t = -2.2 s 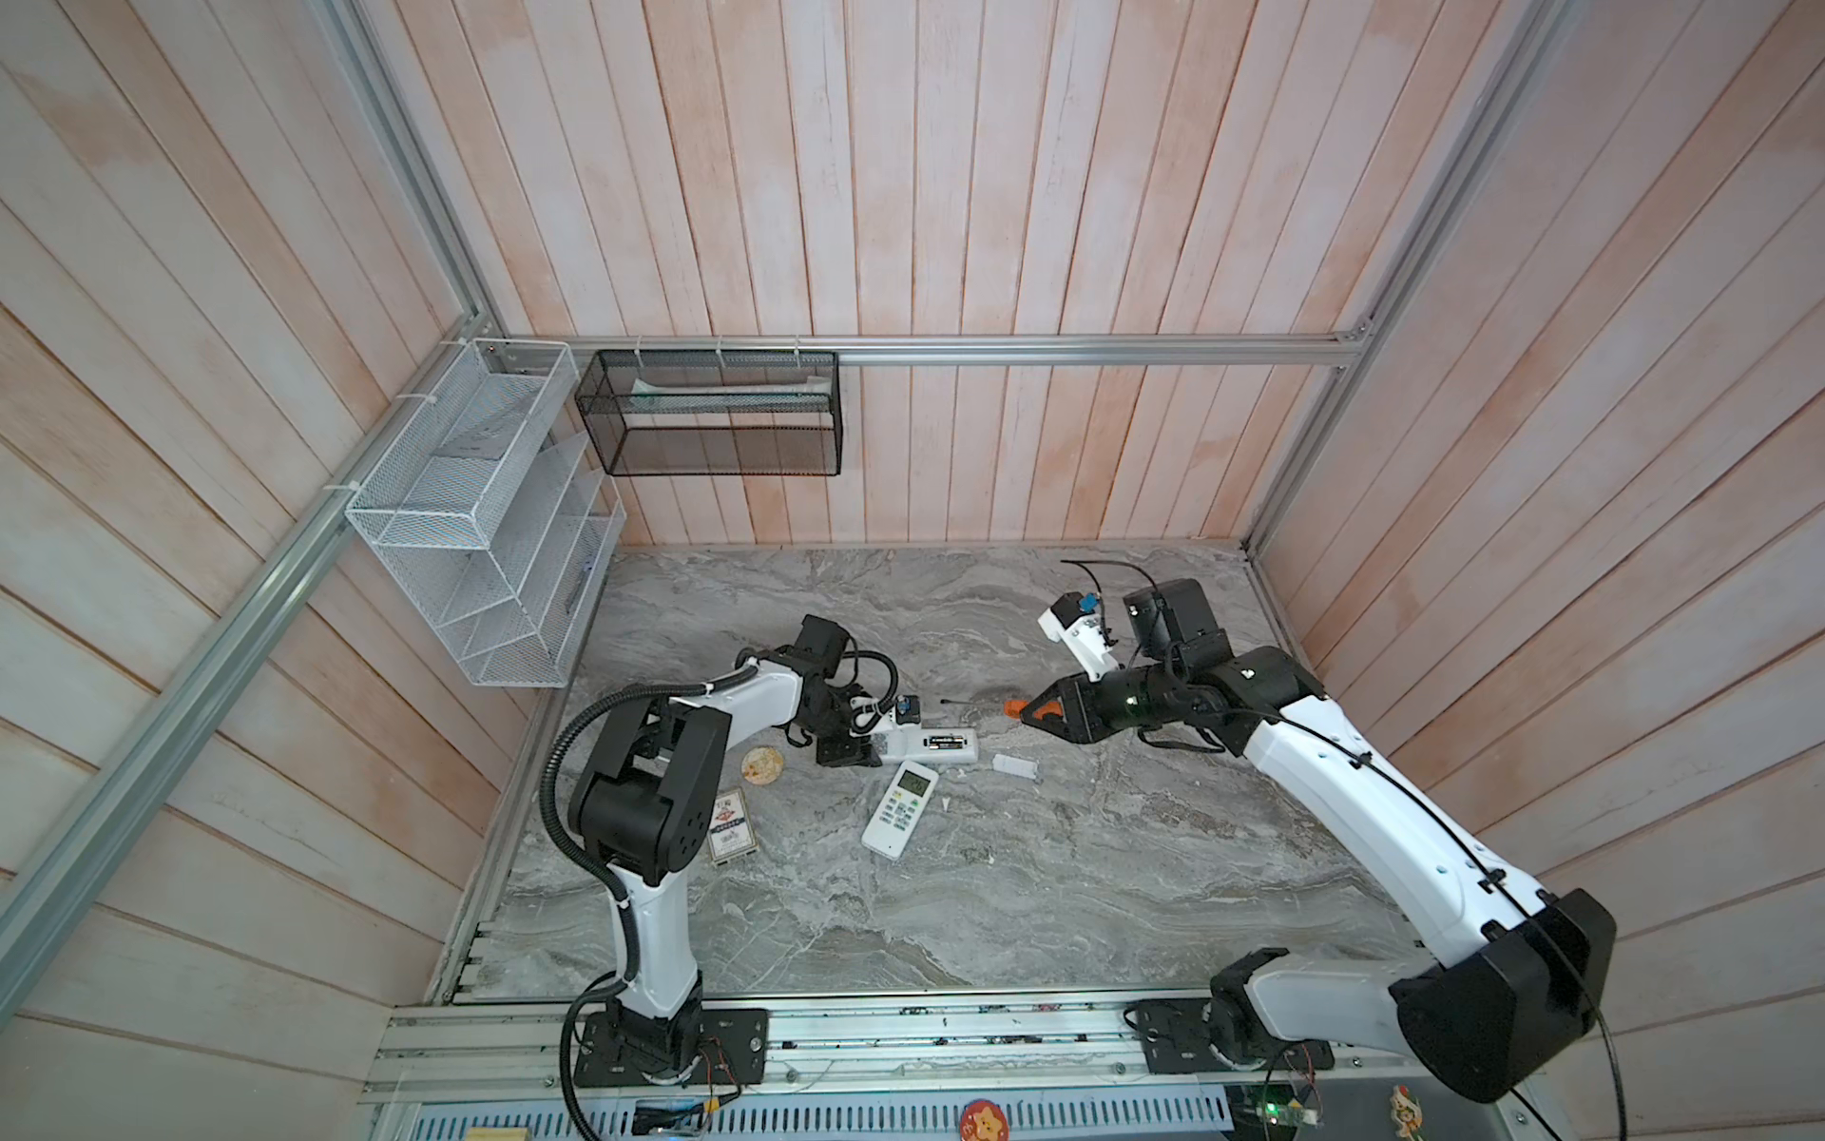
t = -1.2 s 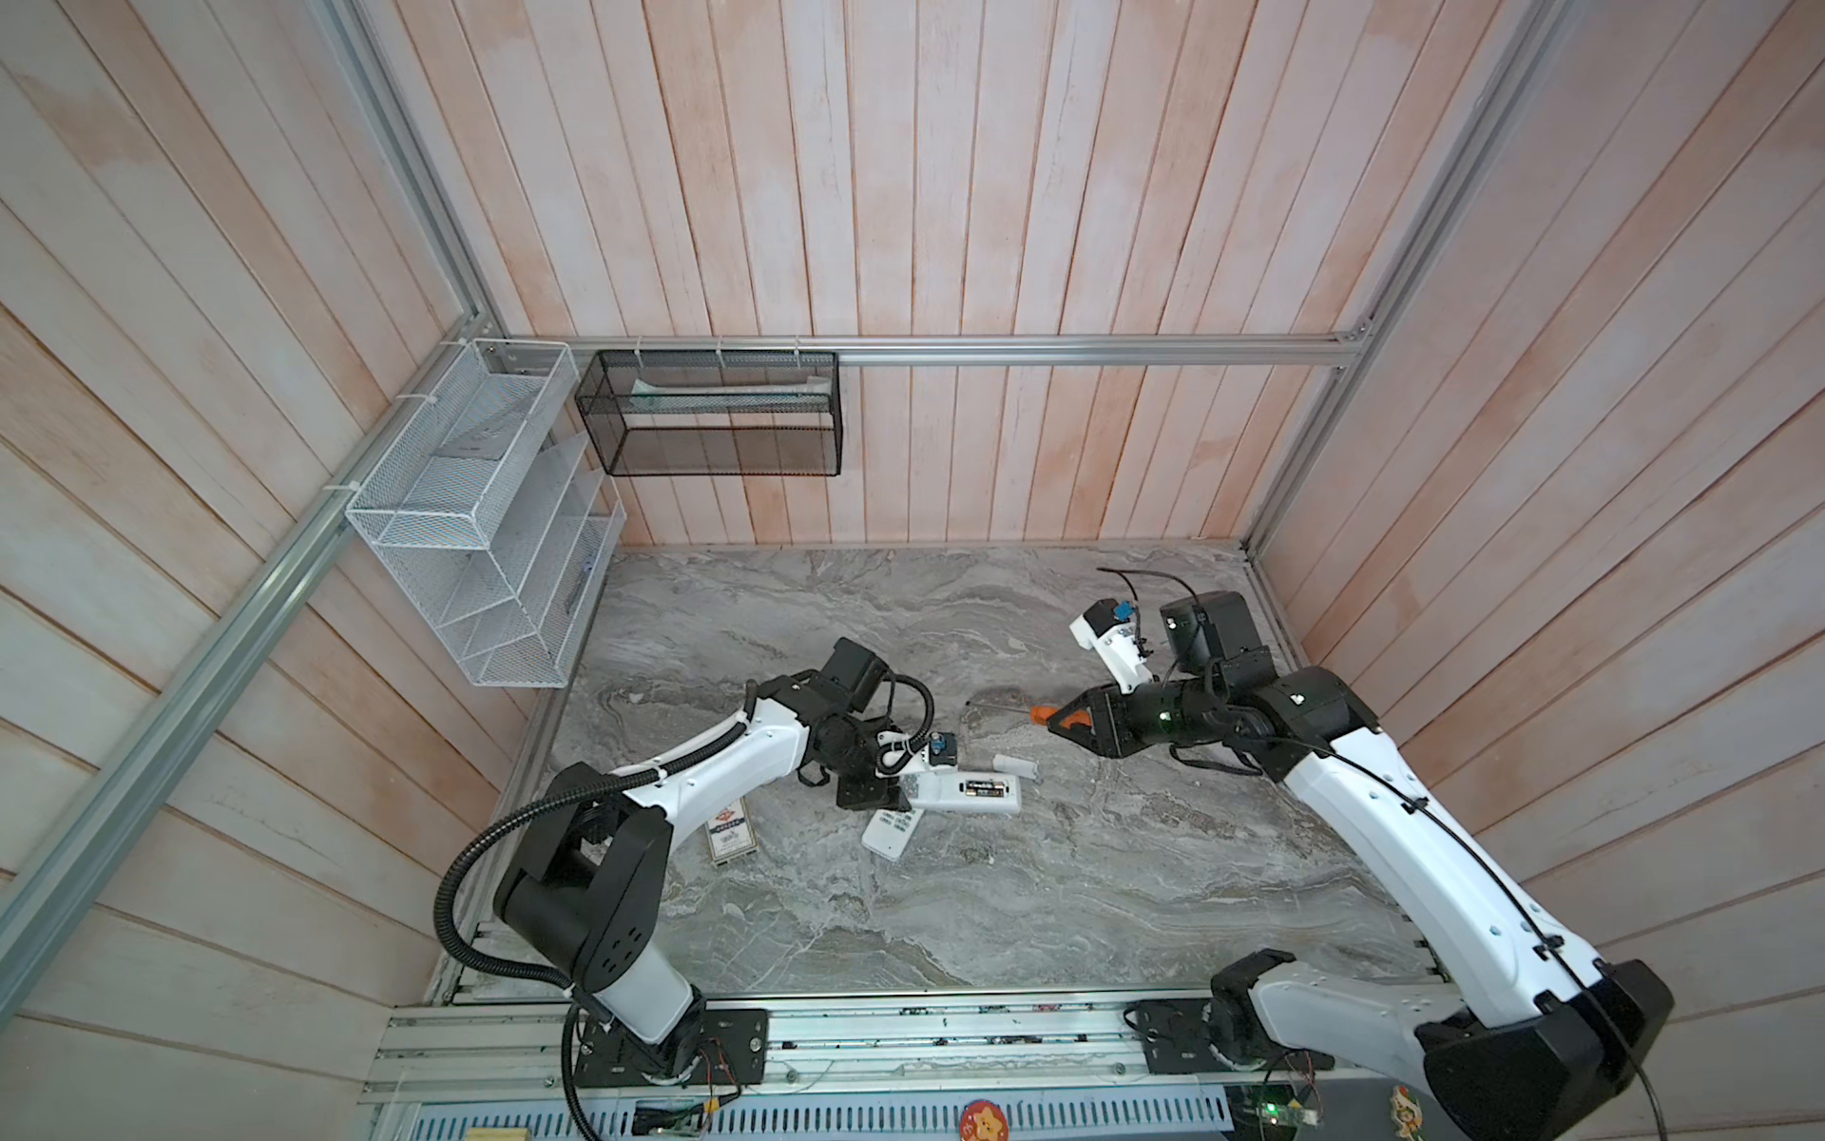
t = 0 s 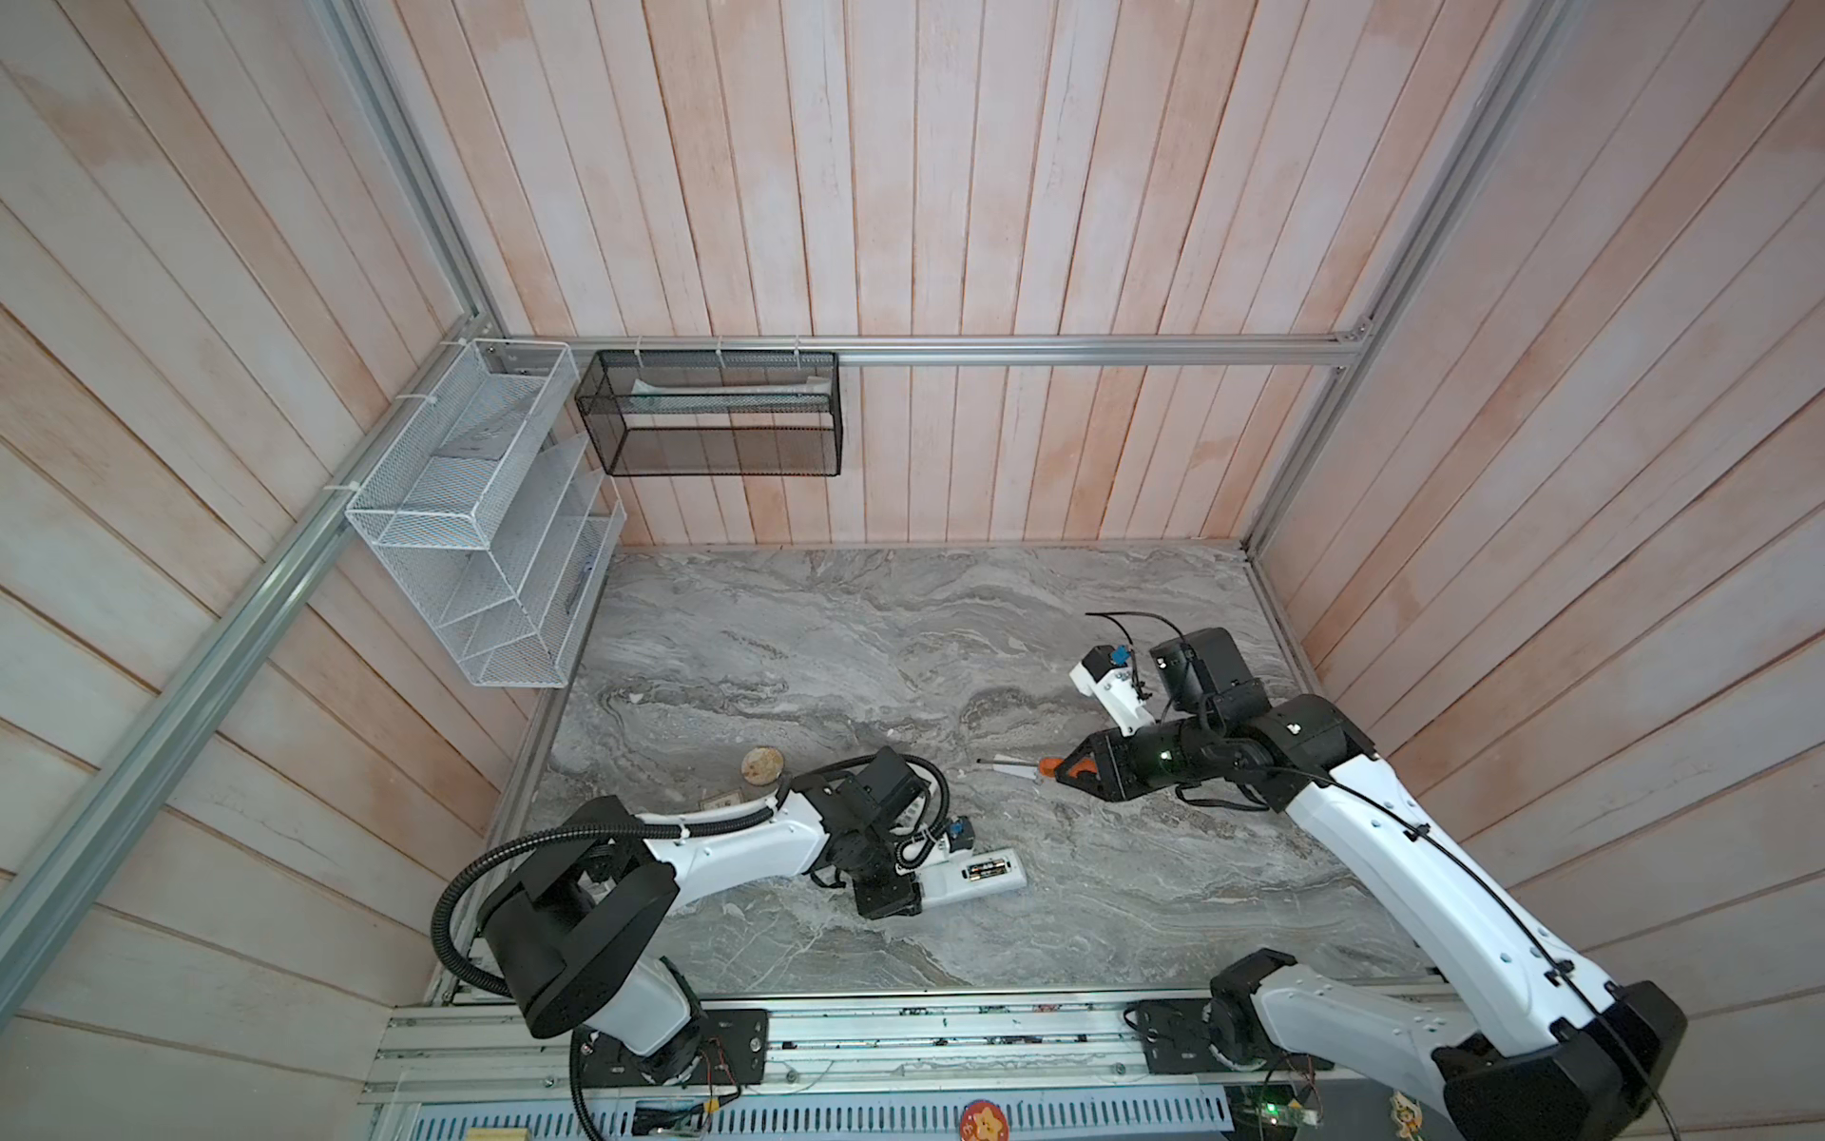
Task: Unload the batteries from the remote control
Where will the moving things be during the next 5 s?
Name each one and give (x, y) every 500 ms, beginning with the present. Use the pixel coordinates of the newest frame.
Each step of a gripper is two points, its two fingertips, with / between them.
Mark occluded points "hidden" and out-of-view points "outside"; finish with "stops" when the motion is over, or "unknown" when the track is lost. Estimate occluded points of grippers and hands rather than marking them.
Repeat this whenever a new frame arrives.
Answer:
white remote with open battery compartment: (967, 879) (955, 852) (944, 841) (915, 796) (927, 824) (935, 836) stops
orange-handled screwdriver: (1038, 764) (1033, 786) (1027, 802) (1029, 816) (1001, 787) (1001, 799) (1018, 787) stops
robot's left gripper: (905, 872)/(913, 907) (895, 845)/(904, 879) (885, 829)/(892, 864) (857, 794)/(867, 828) (872, 817)/(879, 853) (880, 825)/(885, 861) stops
robot's right gripper: (1057, 774)/(1071, 771) (1055, 794)/(1069, 791) (1045, 805)/(1058, 800) (1047, 817)/(1061, 811) (1015, 790)/(1031, 787) (1015, 800)/(1030, 796) (1040, 786)/(1050, 772) (1037, 801)/(1045, 787) stops

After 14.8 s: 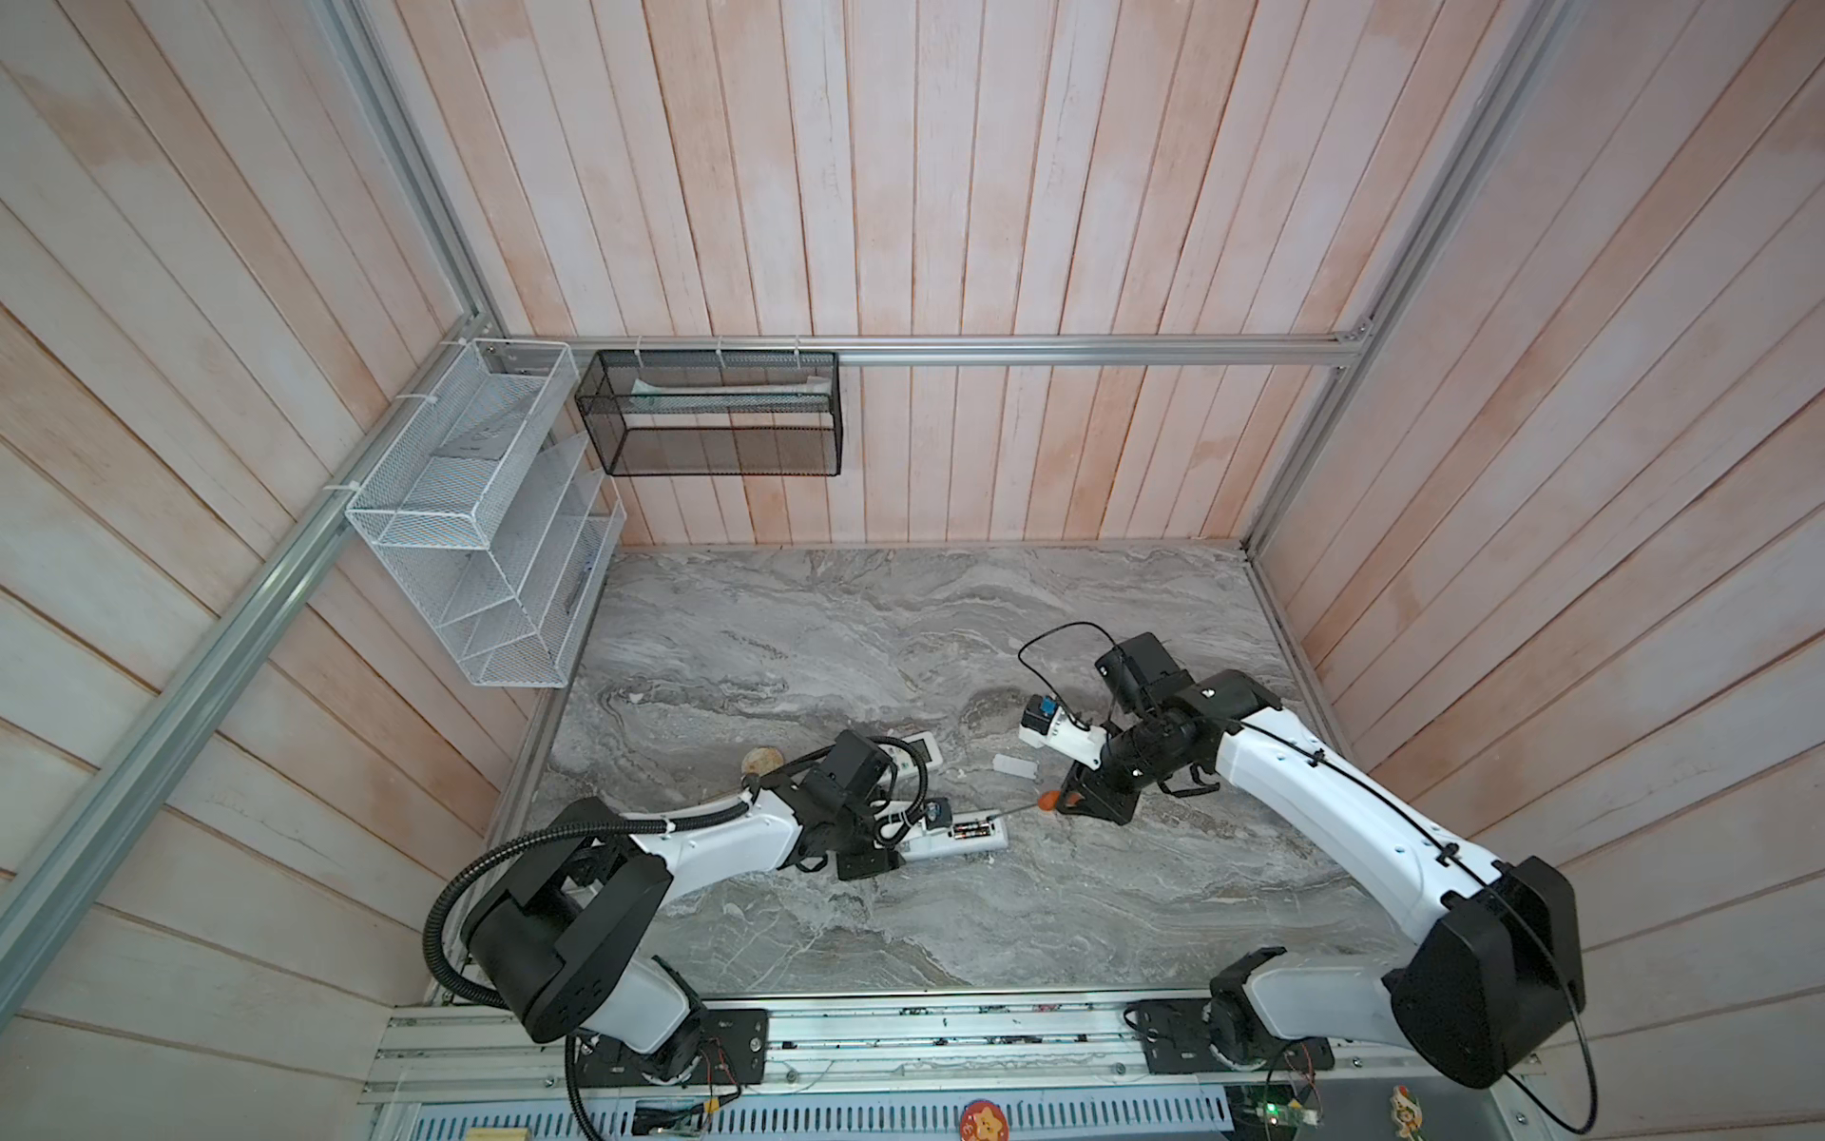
orange-handled screwdriver: (1035, 804) (1035, 802) (1024, 796) (1022, 798) (1020, 799) (1019, 801) (1023, 796) (1017, 782) (1015, 770) (1009, 782) (1001, 796)
robot's right gripper: (1059, 809)/(1065, 794) (1058, 803)/(1065, 789) (1045, 795)/(1055, 782) (1045, 797)/(1055, 783) (1041, 800)/(1050, 787) (1041, 803)/(1050, 790) (1042, 794)/(1053, 785) (1038, 783)/(1048, 776) (1035, 771)/(1045, 764) (1027, 783)/(1038, 775) (1014, 793)/(1025, 785)

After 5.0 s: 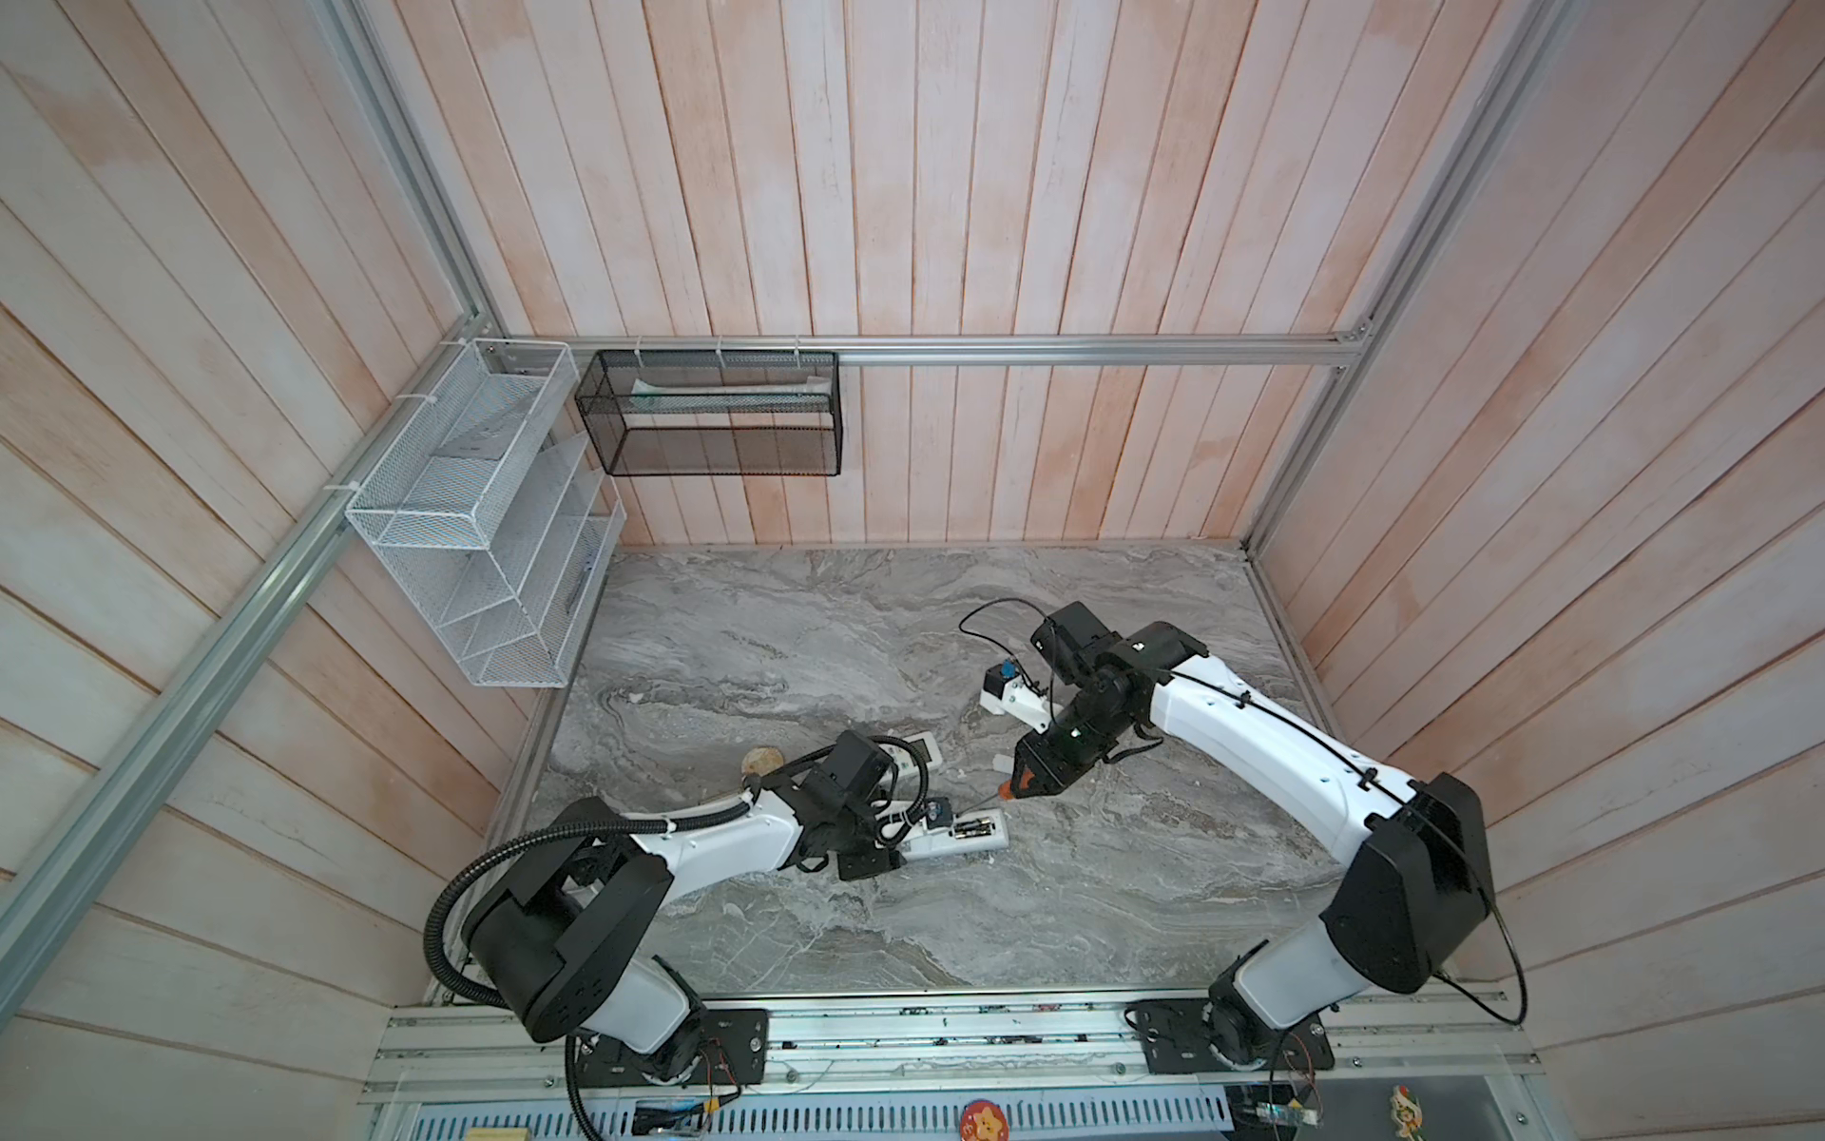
orange-handled screwdriver: (1001, 796) (996, 795) (991, 794) (987, 793) (999, 784) (1012, 776) (993, 781) (976, 784) (973, 790) (964, 798) (980, 773)
robot's right gripper: (1014, 793)/(1025, 785) (1010, 798)/(1022, 789) (1010, 793)/(1021, 783) (998, 787)/(1008, 776) (1005, 792)/(1015, 780) (1028, 774)/(1039, 761) (994, 769)/(1004, 757) (989, 783)/(999, 771) (984, 788)/(993, 776) (980, 802)/(989, 790) (995, 771)/(1004, 759)

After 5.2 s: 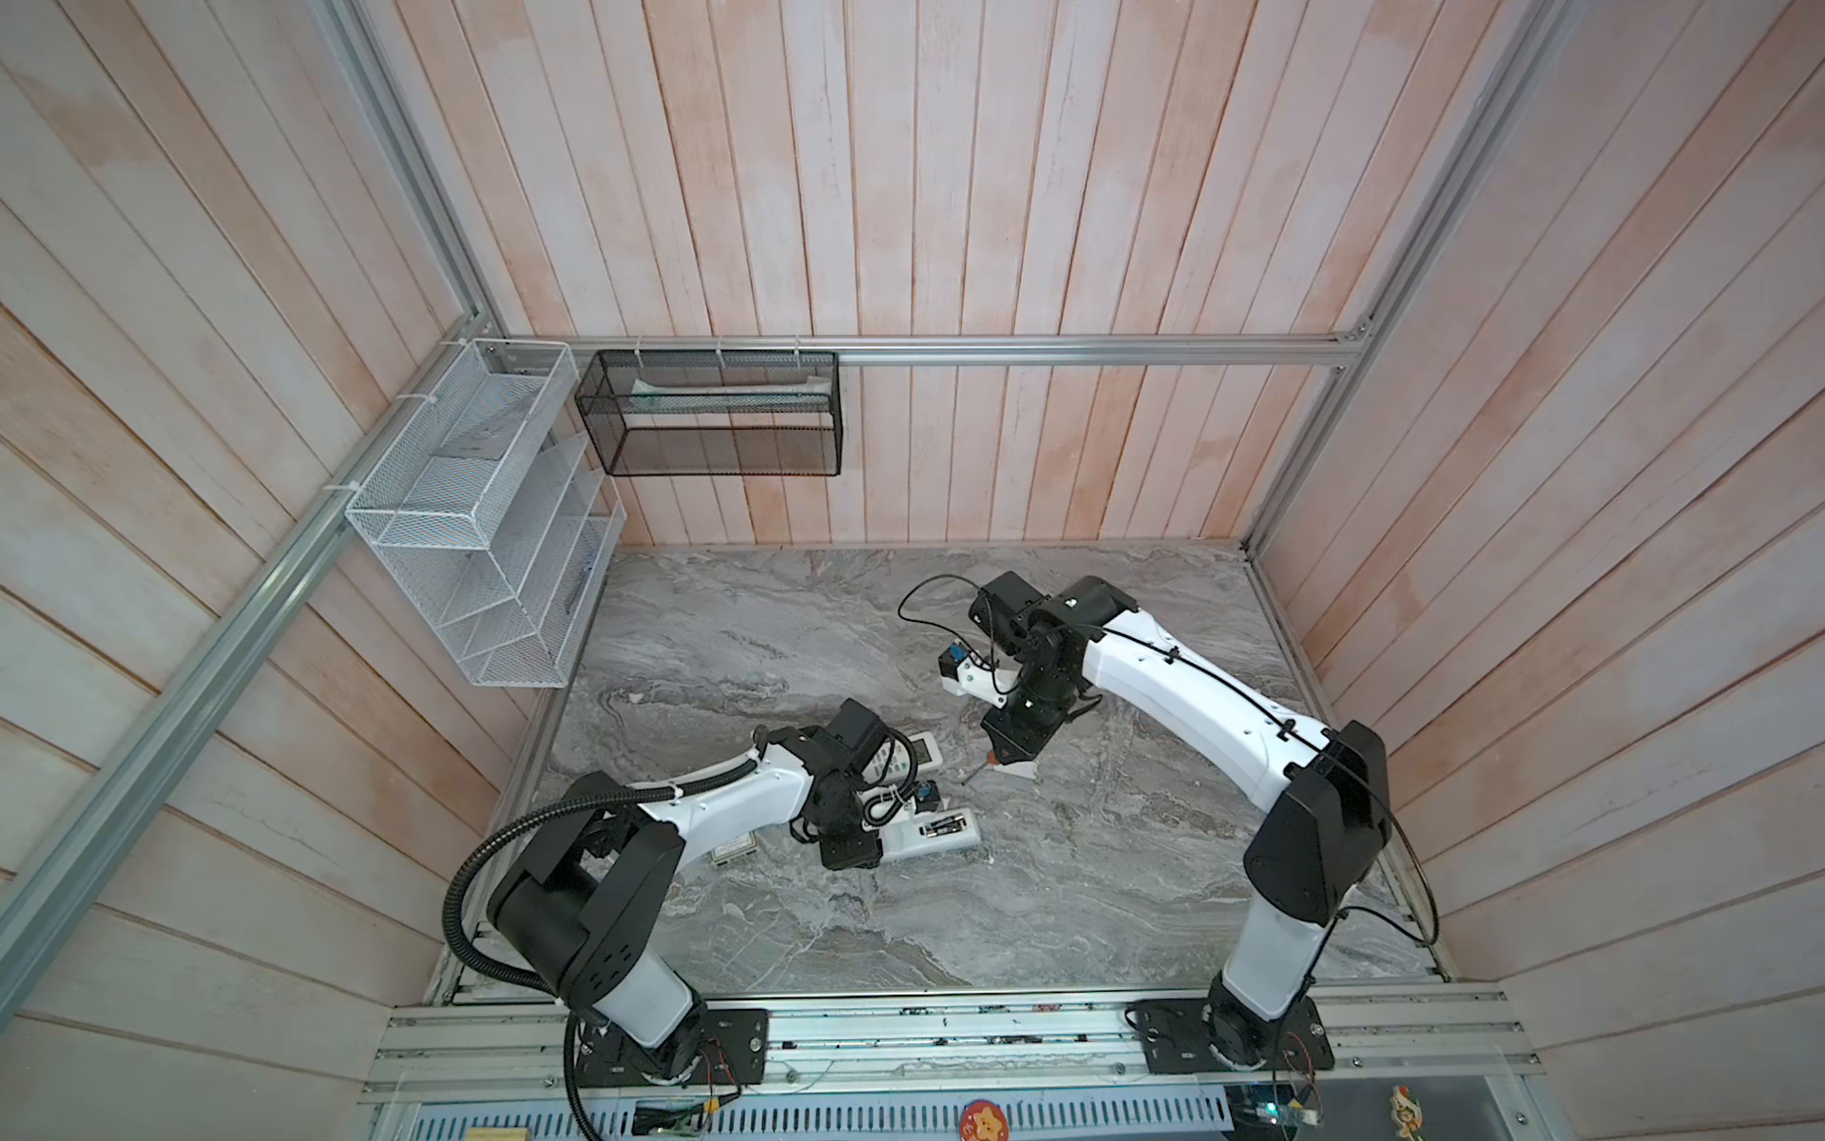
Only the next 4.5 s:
white remote with open battery compartment: (927, 836) (955, 853) (964, 819) (967, 804) (956, 805) (937, 786) (941, 814) (937, 856) (926, 873) (921, 864)
orange-handled screwdriver: (987, 762) (990, 727) (1000, 729) (1011, 730) (1023, 721) (1034, 698) (1046, 736) (1021, 801) (996, 829) (987, 779)
robot's left gripper: (866, 832)/(873, 865) (909, 861)/(920, 878) (924, 852)/(939, 844) (943, 823)/(952, 805) (934, 847)/(946, 826) (901, 805)/(924, 814) (882, 805)/(890, 841) (884, 844)/(880, 883) (871, 851)/(867, 889) (865, 848)/(869, 885)
robot's right gripper: (1000, 761)/(1010, 748) (1006, 725)/(1018, 714) (1017, 730)/(1029, 720) (1024, 734)/(1036, 724) (1036, 739)/(1048, 729) (1045, 704)/(1058, 696) (1069, 738)/(1079, 727) (1053, 792)/(1049, 772) (1023, 816)/(1023, 798) (1015, 813)/(1030, 813)

